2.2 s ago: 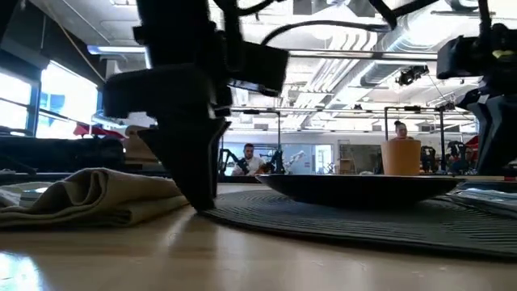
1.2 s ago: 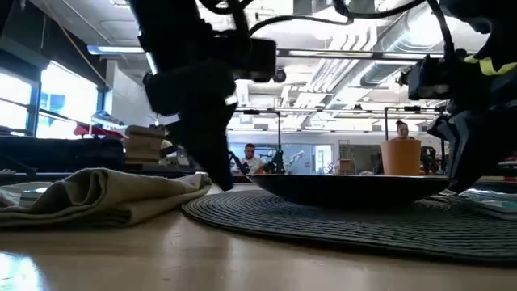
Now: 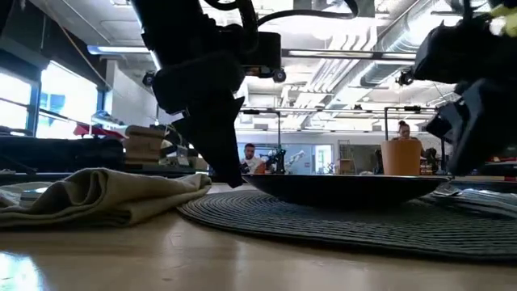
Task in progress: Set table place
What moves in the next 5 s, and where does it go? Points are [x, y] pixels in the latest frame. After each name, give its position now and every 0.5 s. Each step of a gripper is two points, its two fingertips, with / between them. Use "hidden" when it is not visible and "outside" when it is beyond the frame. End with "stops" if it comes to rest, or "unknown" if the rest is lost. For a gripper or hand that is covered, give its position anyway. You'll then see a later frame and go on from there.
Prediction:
black plate: [346, 189] [349, 189] [349, 189] [349, 189] [349, 189] [347, 189] [347, 188] [351, 189] [350, 189] [346, 189] [324, 189]
knife with teal handle: [481, 204] [481, 204] [480, 199] [480, 199] [480, 199] [476, 199] [473, 199] [473, 199] [473, 199] [469, 199] [463, 199]
spoon with teal handle: [486, 196] [488, 196] [486, 194] [486, 194] [486, 194] [484, 194] [481, 193] [481, 193] [481, 193] [478, 193] [474, 193]
left gripper: [233, 188]/[242, 184] [241, 184]/[249, 182] [240, 184]/[248, 182] [240, 184]/[248, 182] [240, 184]/[248, 182] [242, 183]/[250, 181] [242, 183]/[250, 180] [239, 183]/[247, 180] [253, 177]/[261, 173] [268, 190]/[276, 186] [251, 191]/[259, 188]
right gripper: [448, 171]/[458, 176] [452, 199]/[465, 204] [489, 195]/[502, 200] [493, 189]/[507, 192] [468, 199]/[481, 200] [461, 200]/[473, 202] [458, 196]/[470, 198] [469, 175]/[481, 177] [461, 185]/[472, 188] [456, 187]/[468, 191] [463, 192]/[479, 194]

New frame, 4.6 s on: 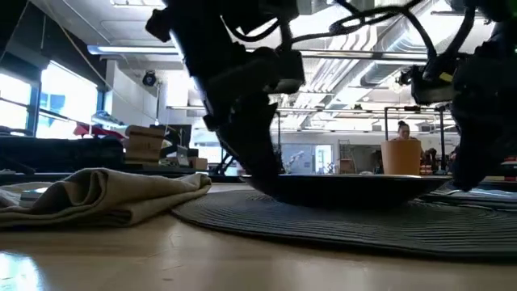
black plate: [345, 189] [318, 190] [293, 190] [296, 190] [297, 190] [293, 190] [300, 190] [308, 191] stops
folded beige cloth napkin: [94, 200] [86, 200] stops
knife with teal handle: [469, 199] [462, 200] [455, 200] [458, 199] [458, 197] [458, 194] [446, 135] [433, 76] [432, 46] [428, 50] [397, 99]
left gripper: [271, 193]/[279, 189] [245, 191]/[253, 187] [220, 188]/[228, 185] [233, 184]/[241, 180] [243, 178]/[252, 173] [251, 172]/[260, 167] [292, 120]/[300, 114] [332, 68]/[339, 62] [352, 47]/[359, 39] [353, 49]/[362, 38] [343, 57]/[351, 46]
right gripper: [455, 188]/[467, 192] [465, 193]/[482, 195] [475, 198]/[498, 198] [456, 199]/[476, 200] [433, 199]/[448, 202] [421, 197]/[434, 200] [424, 141]/[445, 146] [427, 84]/[455, 92] [426, 57]/[459, 65] [417, 50]/[452, 60] [396, 44]/[427, 65]

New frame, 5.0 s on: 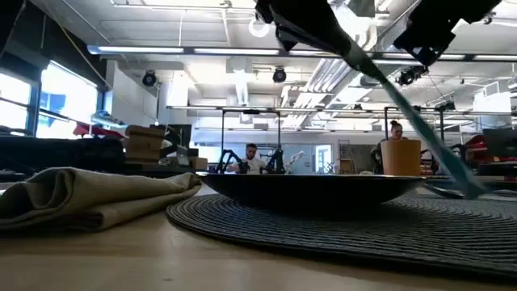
knife with teal handle: [397, 99] [409, 93] [423, 87] [448, 87] [464, 137] [464, 181] [465, 194] [467, 200] [475, 193] [481, 197] [483, 200]
left gripper: [343, 57]/[351, 46] [354, 49]/[362, 39] [358, 48]/[367, 37] [317, 76]/[328, 64] [288, 94]/[299, 86] [308, 85]/[320, 75] [315, 80]/[328, 68] [315, 79]/[329, 67] [315, 79]/[329, 67] [320, 75]/[333, 62] [321, 73]/[334, 60]
right gripper: [396, 44]/[427, 65] [398, 67]/[418, 92] [406, 88]/[419, 111] [447, 106]/[466, 112] [466, 156]/[480, 163] [454, 200]/[474, 205] [454, 207]/[479, 207] [455, 207]/[486, 199] [458, 193]/[476, 189] [460, 148]/[472, 149] [455, 148]/[466, 152]

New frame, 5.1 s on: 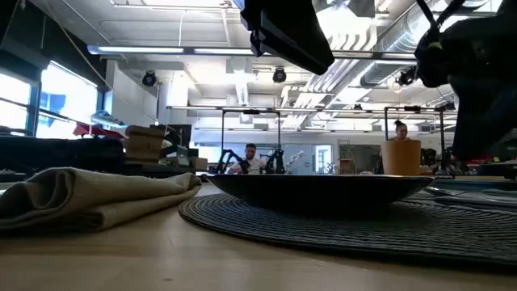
dark round woven placemat: [381, 226] [381, 226] [381, 225] [381, 224] [385, 224] [393, 226] [396, 226] [400, 225] stops
black plate: [319, 191] [319, 191] [320, 191] [320, 191] [327, 191] [343, 191] [349, 192] [356, 192] [360, 192] stops
knife with teal handle: [483, 200] [483, 200] [483, 199] [483, 199] [487, 199] [496, 199] [499, 200] [504, 199] stops
spoon with teal handle: [486, 193] [486, 193] [486, 193] [486, 193] [490, 193] [498, 194] [501, 194] [505, 194] stops
left gripper: [321, 74]/[334, 61] [284, 130]/[295, 124] [284, 134]/[295, 128] [284, 139]/[295, 132] [284, 141]/[296, 133] [286, 139]/[298, 131] stops
right gripper: [453, 156]/[464, 160] [438, 177]/[448, 181] [434, 184]/[443, 189] [430, 191]/[439, 196] [431, 195]/[441, 200] [439, 194]/[450, 198] [441, 194]/[453, 197] [447, 193]/[461, 196] outside outside outside

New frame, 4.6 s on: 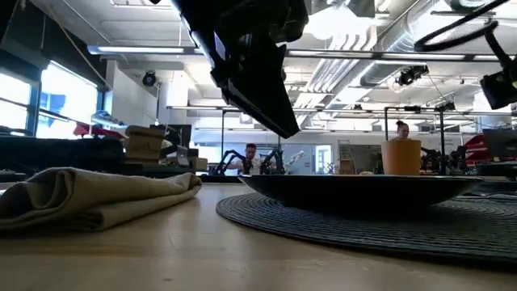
dark round woven placemat: [403, 225] [403, 225] [403, 225] [405, 223] [406, 221] [408, 219] [415, 218] [422, 217] [424, 216] [405, 220] [386, 223]
black plate: [360, 192] [360, 192] [360, 192] [364, 191] [368, 190] [372, 190] [381, 190] [390, 190] [391, 190] [360, 190] [329, 191]
knife with teal handle: [507, 199] [507, 199] [507, 199] [507, 198] [507, 197] [507, 196] hidden hidden hidden hidden [485, 199]
spoon with teal handle: [507, 194] [507, 194] [507, 194] [507, 193] [507, 193] [507, 192] hidden hidden hidden hidden [487, 192]
left gripper: [287, 138]/[299, 130] [289, 137]/[302, 129] [292, 136]/[305, 127] [291, 136]/[304, 127] [291, 136]/[304, 127] [291, 137]/[304, 127] [286, 159]/[297, 151] [282, 180]/[290, 175] [271, 199]/[279, 195] [237, 201]/[246, 198] [204, 204]/[214, 200]
right gripper: outside outside outside outside outside [428, 192]/[443, 193] [449, 178]/[463, 180] [471, 165]/[483, 168] [487, 156]/[497, 159] [481, 163]/[492, 166] [476, 171]/[486, 173]

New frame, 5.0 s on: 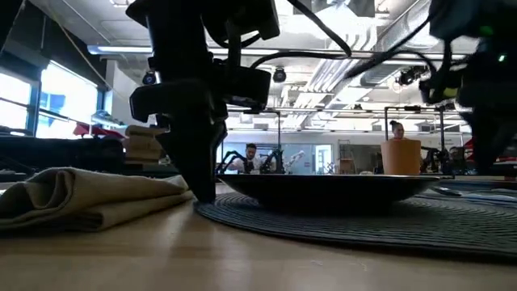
black plate: [329, 191] [330, 191] [332, 191] [335, 191] [338, 191] [339, 191] [340, 191] [342, 191] [356, 192] [378, 193] [399, 193]
spoon with teal handle: [487, 192] [484, 187] [481, 182] [483, 187] [485, 191] [486, 193] [487, 193] [489, 194] hidden hidden hidden
left gripper: [204, 204]/[214, 200] [205, 204]/[215, 200] [206, 204]/[217, 200] [208, 204]/[218, 201] [210, 204]/[220, 201] [211, 205]/[221, 201] [211, 205]/[221, 201] [213, 206]/[223, 202] [211, 200]/[222, 198] [207, 189]/[220, 189] [202, 178]/[218, 180]
right gripper: [476, 171]/[486, 173] [492, 179]/[501, 181] [507, 187]/[515, 190] [498, 187]/[509, 189] [489, 187]/[501, 187] [447, 176]/[462, 182] [397, 163]/[415, 176] [400, 175]/[417, 181] [409, 175]/[426, 180] [422, 167]/[438, 177] [435, 159]/[450, 173]

